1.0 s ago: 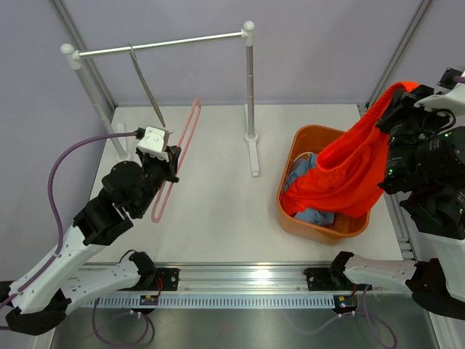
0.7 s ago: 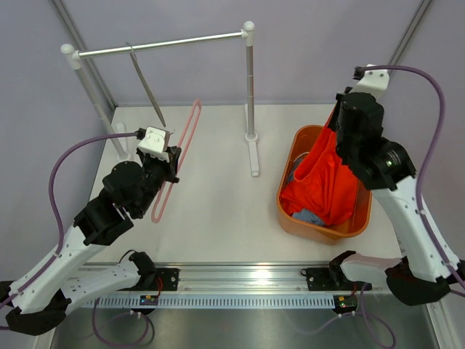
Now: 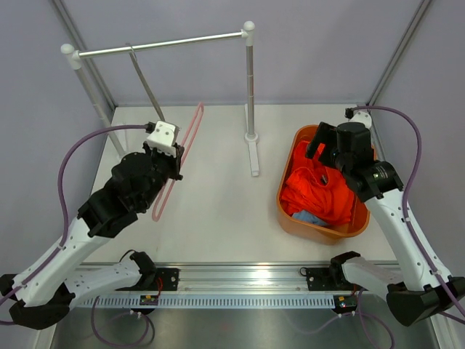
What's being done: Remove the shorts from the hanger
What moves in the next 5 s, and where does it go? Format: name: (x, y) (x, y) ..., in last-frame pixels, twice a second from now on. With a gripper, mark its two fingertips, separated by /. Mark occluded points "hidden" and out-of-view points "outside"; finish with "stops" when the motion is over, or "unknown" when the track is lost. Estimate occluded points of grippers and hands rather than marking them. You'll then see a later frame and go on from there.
pink hanger: (177, 161) (183, 141) (193, 113) (200, 95) (192, 80) (189, 74) (189, 72) (186, 70) (183, 67) (181, 68) (176, 81)
robot's left gripper: (182, 147)/(183, 148) (188, 124)/(189, 125) (200, 91)/(201, 91) (201, 78)/(202, 78) (188, 63)/(188, 63) (186, 59)/(187, 59) (185, 57)/(186, 57) (180, 56)/(181, 56) (178, 56)/(180, 55) (180, 65)/(184, 64) (168, 57)/(173, 56)
robot's right gripper: (309, 146)/(334, 154) (295, 149)/(319, 154) (289, 151)/(312, 154) (285, 150)/(307, 151) (279, 155)/(300, 156) (274, 159)/(293, 159) stops

